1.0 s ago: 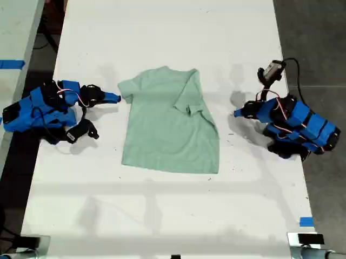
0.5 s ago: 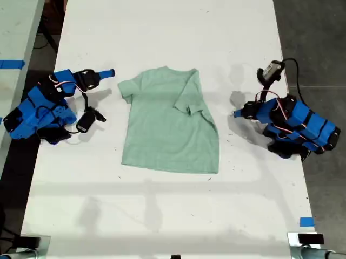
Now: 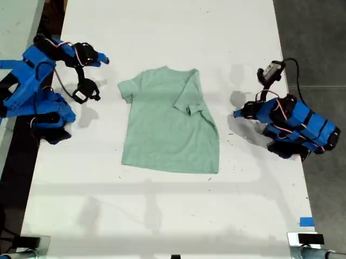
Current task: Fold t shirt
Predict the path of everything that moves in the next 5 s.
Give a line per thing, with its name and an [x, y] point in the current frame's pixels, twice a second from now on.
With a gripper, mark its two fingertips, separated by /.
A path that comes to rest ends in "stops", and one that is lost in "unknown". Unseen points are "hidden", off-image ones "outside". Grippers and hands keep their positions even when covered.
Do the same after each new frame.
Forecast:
robot's left gripper: [106, 61]/[108, 66] [118, 79]/[119, 86] [123, 80]/[124, 85] [130, 76]/[130, 76] [158, 69]/[158, 69] [176, 83]/[176, 83] [144, 45]/[144, 45] [113, 67]/[113, 67] [110, 66]/[110, 66] [109, 66]/[109, 66] [100, 65]/[101, 66]

